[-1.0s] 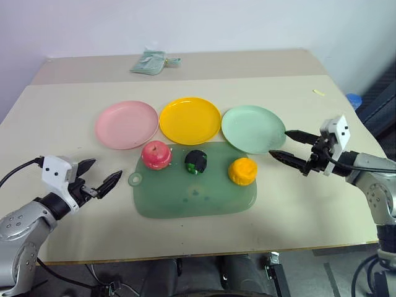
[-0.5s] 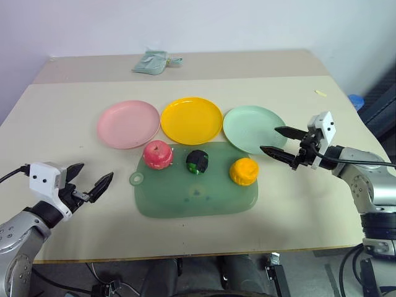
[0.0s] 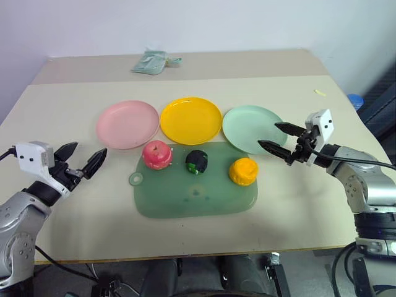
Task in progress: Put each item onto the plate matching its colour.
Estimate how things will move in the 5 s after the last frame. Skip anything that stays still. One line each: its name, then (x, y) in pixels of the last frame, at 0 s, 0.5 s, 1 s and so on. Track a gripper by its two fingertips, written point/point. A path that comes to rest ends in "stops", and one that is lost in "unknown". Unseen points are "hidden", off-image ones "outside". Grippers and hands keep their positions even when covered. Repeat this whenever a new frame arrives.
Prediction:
red apple: (157, 155) (157, 155) (159, 149) (129, 116) (125, 113) stops
dark mangosteen with green leaves: (196, 161) (196, 161) (196, 161) (196, 161) (196, 161) (196, 161) (211, 137) (257, 128) (260, 129) hidden (260, 129)
yellow-orange fruit: (243, 171) (243, 171) (243, 171) (243, 171) (243, 171) (243, 171) (243, 171) (243, 171) (243, 171) (224, 144) (181, 125)
left gripper: (78, 142)/(106, 148) (139, 143)/(158, 161) (148, 144)/(163, 159) (120, 118)/(138, 124) (108, 113)/(131, 120) (122, 146)/(143, 162) (143, 160)/(162, 181) (167, 163)/(183, 186) (164, 168)/(181, 190) (154, 163)/(172, 184) (126, 157)/(150, 170)
right gripper: (274, 124)/(257, 141) (260, 143)/(247, 166) (251, 146)/(238, 170) (243, 136)/(230, 162) (216, 139)/(200, 164) (195, 150)/(185, 168) (206, 130)/(201, 143) (251, 120)/(240, 126) (246, 150)/(234, 174) (228, 131)/(212, 150) (187, 111)/(174, 121)

